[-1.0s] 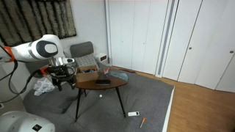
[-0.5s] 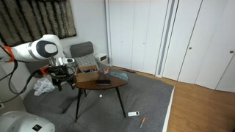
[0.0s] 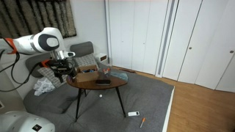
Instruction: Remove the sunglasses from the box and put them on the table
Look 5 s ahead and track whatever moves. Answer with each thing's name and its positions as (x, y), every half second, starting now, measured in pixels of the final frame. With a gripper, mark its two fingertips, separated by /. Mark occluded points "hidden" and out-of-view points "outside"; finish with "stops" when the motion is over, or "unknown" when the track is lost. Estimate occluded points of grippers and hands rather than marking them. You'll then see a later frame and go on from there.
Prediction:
gripper: (74, 82)/(64, 82) (78, 66)/(71, 64) (84, 63)/(80, 59) (86, 64)/(83, 60) (86, 65)/(82, 61) (86, 69)/(83, 65) (87, 71)/(85, 68) (87, 71)/(86, 69) (87, 72)/(86, 71) (86, 71)/(86, 71) (86, 69)/(86, 69)

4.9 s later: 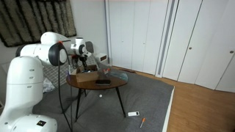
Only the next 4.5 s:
dark sunglasses: (86, 69) (87, 70) (88, 72) (89, 73) (89, 78) (89, 82) stops
gripper: (86, 70)/(86, 70) (87, 65)/(87, 65) (90, 67)/(90, 67) (90, 72)/(90, 72) (91, 77)/(91, 77) (90, 82)/(90, 82) (91, 83)/(91, 83) (90, 84)/(91, 81) (89, 82)/(89, 77) (86, 74)/(84, 69)

